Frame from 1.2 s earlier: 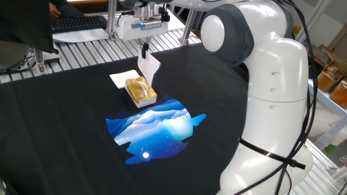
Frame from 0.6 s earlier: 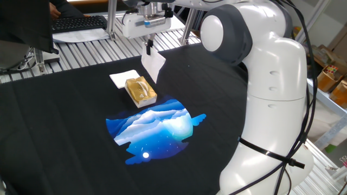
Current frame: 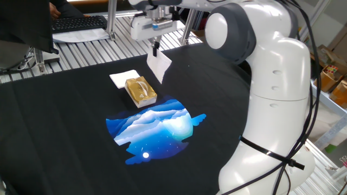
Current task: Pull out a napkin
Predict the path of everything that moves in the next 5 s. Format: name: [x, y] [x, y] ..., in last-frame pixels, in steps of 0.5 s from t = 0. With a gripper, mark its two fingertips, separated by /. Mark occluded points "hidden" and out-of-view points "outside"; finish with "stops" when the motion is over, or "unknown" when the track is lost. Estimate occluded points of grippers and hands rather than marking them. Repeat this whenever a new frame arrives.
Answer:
white paper napkin: [159, 63] [162, 61] [163, 60] [163, 60] [166, 60] [172, 62] stops
gripper: [155, 56]/[155, 56] [159, 53]/[159, 53] [161, 52]/[161, 52] [160, 52]/[160, 52] [162, 52]/[162, 52] [171, 55]/[171, 55] [175, 57]/[175, 57] stops

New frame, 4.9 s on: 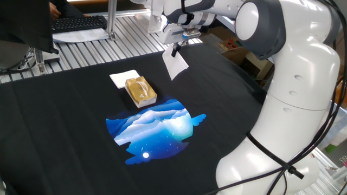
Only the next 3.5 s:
white paper napkin: [175, 63] [175, 63] [175, 63] [175, 63] [175, 63] [175, 63] [165, 73] [158, 81]

